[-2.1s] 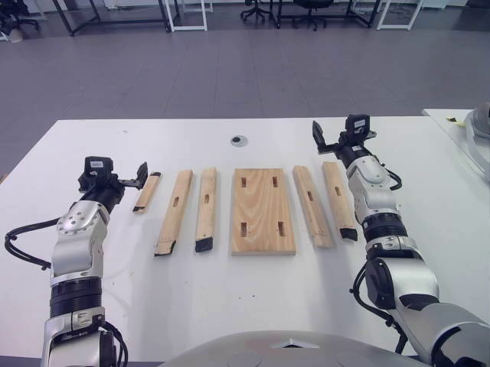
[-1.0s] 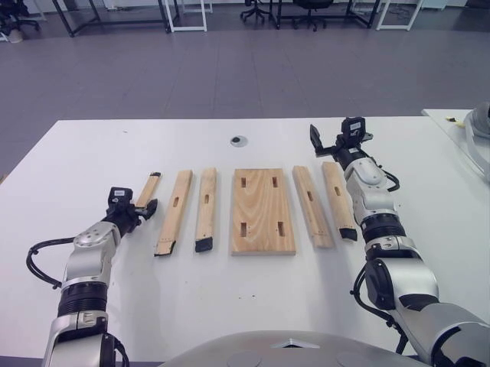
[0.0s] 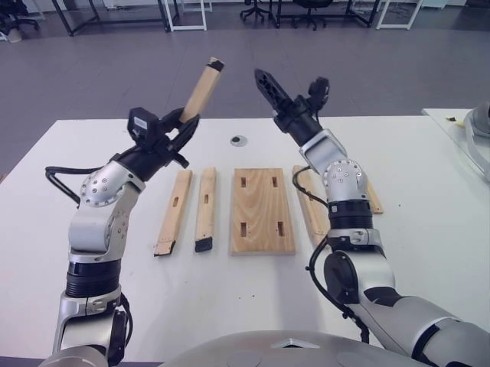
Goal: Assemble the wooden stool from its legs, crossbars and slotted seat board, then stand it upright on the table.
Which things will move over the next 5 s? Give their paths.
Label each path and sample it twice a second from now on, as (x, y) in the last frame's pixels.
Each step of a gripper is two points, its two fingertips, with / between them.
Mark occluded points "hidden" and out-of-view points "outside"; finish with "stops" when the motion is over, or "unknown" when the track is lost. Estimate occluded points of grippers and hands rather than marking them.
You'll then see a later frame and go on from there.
short wooden crossbar: (198, 98) (228, 97) (228, 96) (257, 118) (328, 177) (324, 178) (326, 180) (331, 183) (336, 184) (338, 185) (340, 183)
slotted wooden leg: (312, 206) (312, 206) (312, 206) (312, 206) (312, 206) (311, 205) (317, 206) (324, 209) (327, 209) stops
slotted wooden leg with black tip: hidden (339, 200) (339, 200) (339, 200) (339, 200) (339, 200) (339, 200) (340, 201) (341, 201) (341, 201) (357, 198)
left gripper: (184, 108)/(199, 115) (212, 107)/(227, 115) (212, 107)/(227, 116) (192, 106)/(211, 114) (145, 104)/(175, 112) (141, 103)/(171, 111) (141, 103)/(171, 111) (141, 102)/(172, 112) (141, 105)/(171, 115) (142, 111)/(171, 120) (141, 111)/(171, 121)
right gripper: (256, 70)/(269, 74) (241, 50)/(253, 56) (236, 57)/(247, 60) (265, 86)/(275, 87) (335, 155)/(345, 155) (327, 156)/(337, 156) (326, 160)/(337, 161) (324, 176)/(338, 176) (316, 201)/(340, 197) (311, 219)/(346, 206) (326, 222)/(349, 214)

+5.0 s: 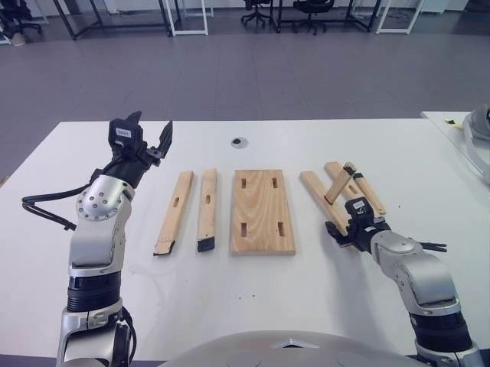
short wooden crossbar: (340, 183) (332, 184) (304, 132) (256, 120) (248, 119) (237, 132) (226, 151) (221, 182) (219, 185) (227, 184) (241, 191)
slotted wooden leg: (331, 210) (323, 210) (290, 152) (242, 139) (230, 135) (213, 145) (196, 162) (192, 198) (187, 199) (191, 193) (202, 192)
left gripper: (141, 111)/(171, 121) (142, 112)/(171, 122) (175, 125)/(194, 121) (193, 112)/(204, 106) (190, 109)/(198, 103) (180, 118)/(186, 113) (165, 137)/(171, 132) (160, 174)/(167, 170) (159, 175)/(166, 171) (164, 166)/(175, 163) (177, 164)/(193, 162)
right gripper: (326, 222)/(349, 214) (318, 220)/(338, 214) (293, 171)/(311, 162) (249, 163)/(266, 149) (241, 162)/(257, 145) (247, 178)/(262, 158) (264, 202)/(278, 179) (290, 216)/(304, 194) (286, 232)/(297, 209) (283, 236)/(293, 212) (284, 237)/(294, 213)

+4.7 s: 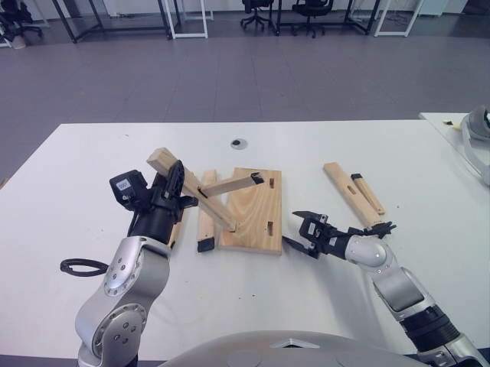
short wooden crossbar: (231, 184) (248, 196) (257, 199) (243, 196) (239, 195) (234, 194) (284, 174) stops
slotted wooden leg: (194, 190) (207, 193) (217, 193) (204, 185) (200, 183) (196, 180) (251, 181) stops
slotted wooden seat board: (254, 210) (256, 212) (259, 212) (249, 209) (246, 208) (243, 207) (265, 193) stops
left gripper: (167, 163)/(180, 160) (185, 165)/(202, 164) (199, 165)/(218, 165) (176, 152)/(215, 149) (96, 77)/(158, 71) (23, 83)/(83, 67) (87, 127)/(142, 124) (169, 184)/(212, 186) (184, 216)/(224, 219) (183, 231)/(220, 234) (183, 230)/(214, 232)
right gripper: (282, 236)/(292, 213) (286, 237)/(296, 213) (285, 231)/(296, 208) (282, 224)/(294, 202) (256, 218)/(270, 194) (237, 242)/(243, 216) (294, 214)/(300, 192) (295, 215)/(303, 193) (294, 214)/(302, 193) stops

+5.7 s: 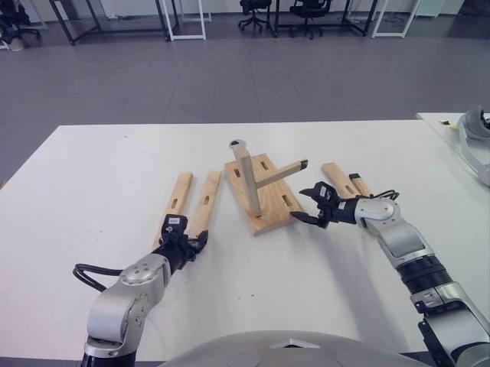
slotted wooden leg with black tip: (204, 210) (204, 207) (194, 193) (194, 196) (205, 215) (211, 226) (193, 196) (183, 99) (215, 25) (230, 31) (279, 61)
left gripper: (185, 229)/(207, 230) (185, 228)/(205, 230) (177, 202)/(198, 206) (176, 199)/(198, 204) (182, 223)/(207, 227) (184, 242)/(216, 247) (173, 214)/(195, 217) (159, 122)/(186, 128) (183, 53)/(215, 69) (195, 61)/(227, 78) (169, 70)/(207, 90)
right gripper: (290, 213)/(299, 192) (291, 212)/(302, 193) (313, 169)/(331, 158) (324, 148)/(345, 140) (317, 160)/(336, 150) (311, 169)/(329, 158) (320, 140)/(340, 133) (299, 56)/(319, 56) (247, 0)/(264, 0) (262, 0)/(278, 0) (315, 0)/(331, 0)

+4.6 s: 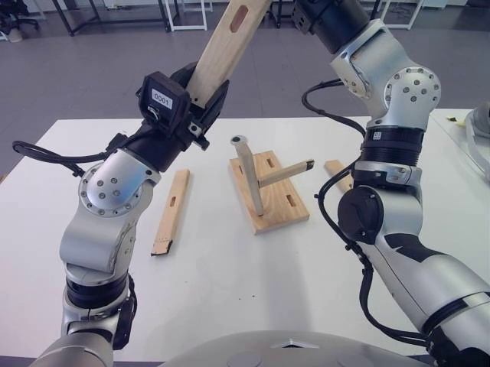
short wooden crossbar: (286, 174) (285, 174) (281, 174) (268, 177) (268, 176) (270, 176) (274, 178) (278, 178) (278, 179) (272, 177) (272, 177)
slotted wooden leg: (250, 181) (250, 181) (246, 180) (231, 180) (232, 180) (234, 181) (239, 185) (245, 187) (246, 187) (239, 185) (239, 185)
slotted wooden leg with black tip: (233, 32) (292, 80) (342, 156) (333, 159) (324, 162) (315, 164) (309, 164) (310, 165) (310, 162) (304, 160) (305, 160)
slotted wooden seat board: (268, 193) (268, 193) (266, 193) (256, 193) (256, 193) (257, 194) (258, 195) (260, 196) (258, 195) (253, 193) (253, 193)
left gripper: (198, 62)/(229, 80) (176, 70)/(215, 90) (203, 74)/(247, 95) (207, 102)/(246, 121) (196, 96)/(234, 113) (189, 94)/(227, 109) (198, 107)/(234, 122) (201, 115)/(235, 132) (206, 118)/(238, 139) (197, 117)/(230, 137) (175, 114)/(212, 133)
right gripper: (265, 0)/(280, 0) (325, 24)/(340, 24) (363, 119)/(375, 121) (356, 123)/(368, 124) (344, 124)/(356, 127) (330, 125)/(345, 129) (315, 128)/(334, 133) (312, 136)/(334, 138) (297, 161)/(323, 155) (288, 193)/(309, 177) (301, 201)/(318, 188)

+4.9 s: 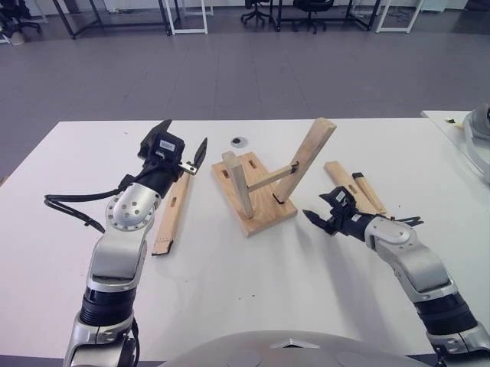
short wooden crossbar: (272, 177) (272, 177) (267, 178) (260, 180) (257, 181) (247, 190) (247, 191) (247, 192) (245, 192) (230, 205) (220, 212)
slotted wooden leg: (239, 185) (239, 185) (234, 184) (225, 183) (222, 181) (210, 182) (209, 182) (208, 182) (206, 182) (198, 185) (196, 187)
slotted wooden leg with black tip: (305, 160) (305, 160) (302, 163) (297, 167) (296, 171) (288, 185) (287, 186) (287, 186) (285, 189) (265, 215) (247, 235)
slotted wooden seat board: (253, 193) (253, 193) (252, 193) (251, 193) (252, 192) (249, 200) (249, 201) (249, 200) (248, 199) (250, 215) (252, 228)
left gripper: (171, 119)/(207, 138) (191, 92)/(231, 113) (194, 83)/(236, 104) (186, 85)/(228, 105) (184, 83)/(225, 101) (169, 74)/(212, 84) (143, 48)/(191, 61) (169, 80)/(209, 93) (117, 77)/(162, 87) (148, 175)/(178, 192) (186, 213)/(206, 236)
right gripper: (302, 210)/(319, 196) (295, 165)/(315, 156) (287, 156)/(310, 146) (278, 169)/(306, 157) (276, 182)/(299, 165) (265, 201)/(278, 177) (298, 86)/(314, 63) (260, 113)/(277, 95) (268, 178)/(278, 156) (280, 179)/(291, 158) (291, 191)/(298, 170)

